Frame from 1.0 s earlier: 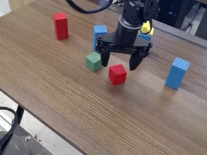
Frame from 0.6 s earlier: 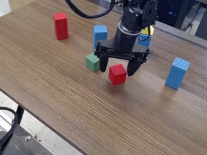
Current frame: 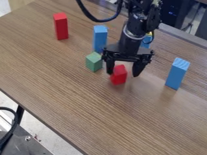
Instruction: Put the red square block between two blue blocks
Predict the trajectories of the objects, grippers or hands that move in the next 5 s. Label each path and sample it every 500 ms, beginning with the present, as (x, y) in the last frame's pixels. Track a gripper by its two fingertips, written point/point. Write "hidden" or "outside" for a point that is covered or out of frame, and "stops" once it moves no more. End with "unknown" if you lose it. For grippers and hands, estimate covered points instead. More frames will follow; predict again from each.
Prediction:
red cube: (118, 74) (122, 73) (125, 67) (135, 52) (144, 39) (167, 37) (180, 48) (180, 51) (180, 48) (180, 46) (177, 51)
black robot gripper: (110, 74)/(135, 76) (112, 74)/(132, 75) (114, 68)/(133, 71) (125, 52)/(144, 58) (134, 39)/(153, 47) (156, 36)/(175, 43) (171, 47)/(188, 54) (170, 50)/(187, 58) (170, 47)/(188, 55) (169, 45)/(187, 53) (167, 49)/(185, 56)

